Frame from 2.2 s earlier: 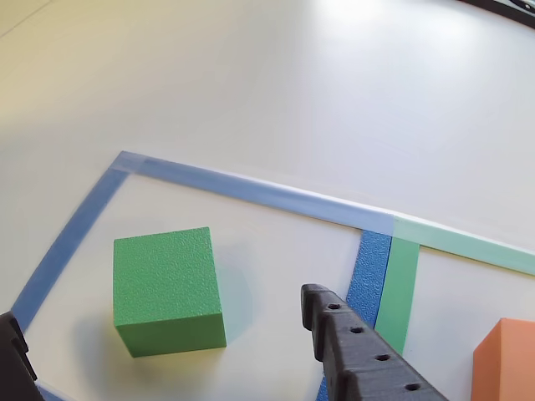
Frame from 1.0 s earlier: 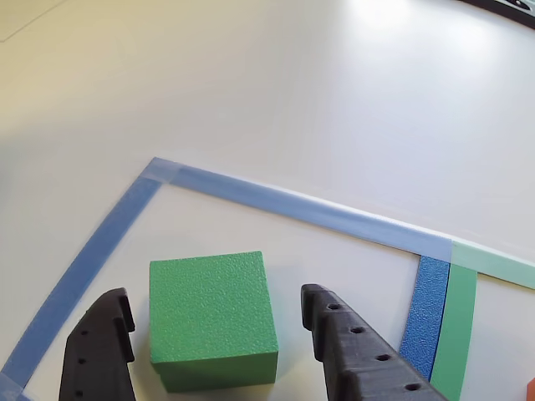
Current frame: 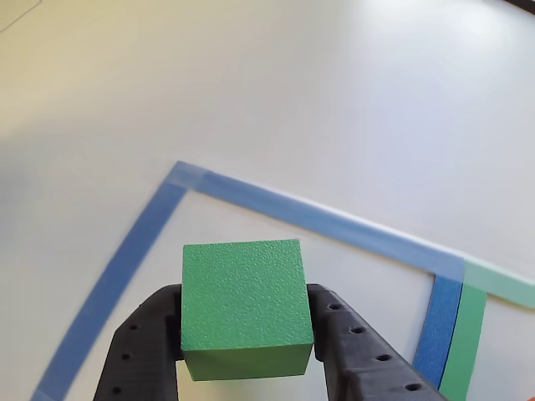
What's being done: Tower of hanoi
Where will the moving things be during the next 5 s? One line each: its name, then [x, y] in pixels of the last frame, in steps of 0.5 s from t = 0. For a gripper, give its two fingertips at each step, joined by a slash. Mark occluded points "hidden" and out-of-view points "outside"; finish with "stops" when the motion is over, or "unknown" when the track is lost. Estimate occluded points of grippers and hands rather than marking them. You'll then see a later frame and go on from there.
green cube: [245, 310] [245, 310] [245, 310] [245, 310] [245, 310] [245, 310] [245, 310] [245, 310] [245, 310] [245, 310] [242, 321]
small blue cube: hidden hidden [446, 248] [361, 157] [404, 199] [474, 265] [519, 291] hidden hidden hidden hidden
large purple block: hidden hidden [436, 251] [358, 166] [397, 211] [462, 280] [507, 310] [514, 303] [521, 297] [527, 296] [527, 303]
black robot gripper: [177, 287]/[311, 287] [177, 287]/[311, 287] [177, 287]/[311, 287] [177, 287]/[311, 287] [177, 287]/[311, 287] [177, 287]/[311, 287] [177, 287]/[311, 287] [177, 287]/[311, 287] [177, 287]/[311, 287] [177, 287]/[311, 287] [136, 289]/[310, 287]

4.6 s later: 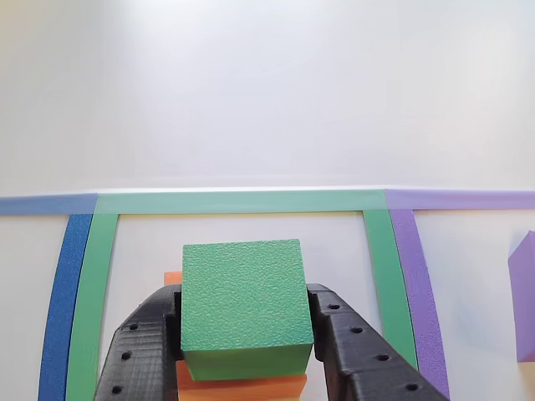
green cube: [245, 310] [242, 323] [214, 384] [121, 278] [49, 274] [7, 343] hidden hidden hidden hidden hidden
small blue cube: hidden hidden [456, 373] [308, 208] [185, 170] [119, 241] [118, 337] [150, 320] [179, 312] [203, 318] [228, 322]
large purple block: [527, 297] [527, 305] [459, 364] [308, 214] [193, 174] [134, 244] [137, 347] [171, 339] [200, 335] [221, 339] [245, 344]
black robot gripper: [177, 287]/[311, 287] [126, 289]/[309, 287] [178, 287]/[309, 287] [248, 290]/[309, 287] [253, 289]/[309, 287] [186, 290]/[309, 287] [58, 299]/[309, 287] [52, 301]/[309, 287] [57, 300]/[309, 287] [80, 296]/[309, 287] [145, 287]/[309, 287]

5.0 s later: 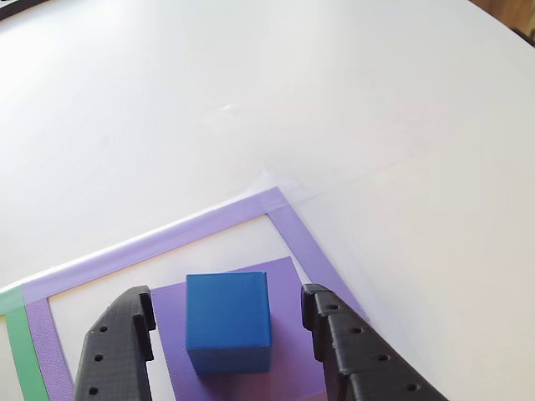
green cube: hidden hidden hidden hidden [90, 392] [184, 219] [206, 192] [216, 252] [216, 324] [214, 352] [234, 337]
small blue cube: [228, 322] [237, 320] [261, 302] stops
large purple block: [245, 344] [252, 344] [257, 330] [291, 332] [324, 333] [377, 183] [413, 165] [448, 230] [479, 300] [498, 323] [514, 316]
black robot gripper: [145, 287]/[309, 287] [159, 287]/[309, 287] [212, 287]/[309, 287] stops

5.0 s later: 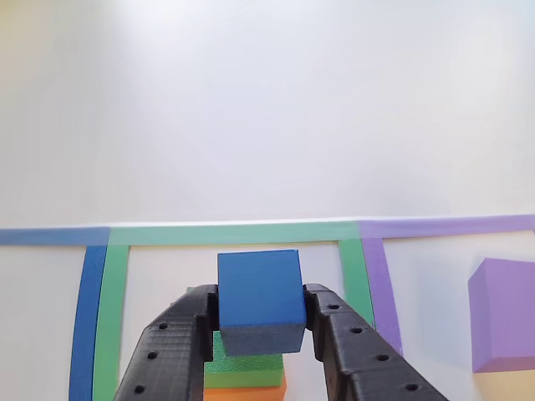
green cube: [234, 337] [232, 322] [232, 307] [223, 369] hidden [120, 260] [4, 282] hidden hidden hidden hidden
small blue cube: [261, 302] [261, 302] [260, 296] [246, 370] hidden [125, 265] [2, 289] hidden hidden hidden hidden
large purple block: [514, 316] [517, 303] [517, 291] [500, 352] [405, 378] [301, 196] [117, 150] [112, 237] [146, 279] [157, 278] [124, 279]
black robot gripper: [212, 287]/[309, 287] [212, 287]/[309, 287] [207, 287]/[309, 287] [123, 292]/[309, 287] [240, 288]/[309, 287] [263, 291]/[309, 287] [214, 287]/[309, 287] [67, 307]/[309, 287] [3, 323]/[309, 287] [0, 336]/[309, 287] [0, 344]/[309, 287]

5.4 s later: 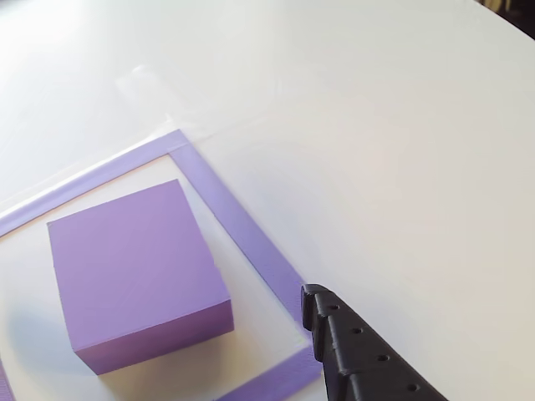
green cube: hidden hidden hidden hidden hidden hidden hidden hidden [308, 260] [342, 242] [398, 256]
small blue cube: hidden hidden hidden hidden hidden hidden hidden hidden [321, 267] [360, 250] hidden
large purple block: [140, 277] [161, 319] [156, 304] [176, 294] [196, 284] [211, 277] stops
black robot gripper: [0, 344]/[309, 287] [0, 342]/[309, 287] [0, 319]/[309, 287] [38, 309]/[310, 287] [76, 299]/[312, 287] [107, 292]/[313, 287] stops

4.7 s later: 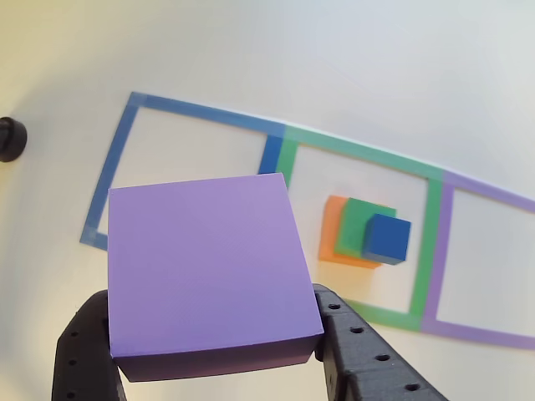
green cube: [365, 230] [420, 274] [476, 319] [531, 363] hidden hidden hidden hidden hidden [328, 393] [215, 290]
large purple block: [211, 277] [211, 277] [211, 277] [211, 277] [211, 277] [211, 277] [204, 317] [194, 368] hidden [163, 364] [80, 305]
black robot gripper: [107, 292]/[313, 287] [107, 292]/[313, 287] [107, 292]/[313, 287] [107, 292]/[313, 287] [107, 292]/[313, 287] [107, 292]/[313, 287] [87, 295]/[311, 287] [63, 298]/[309, 287] [196, 287]/[309, 287] [264, 291]/[309, 287] [251, 289]/[309, 287]

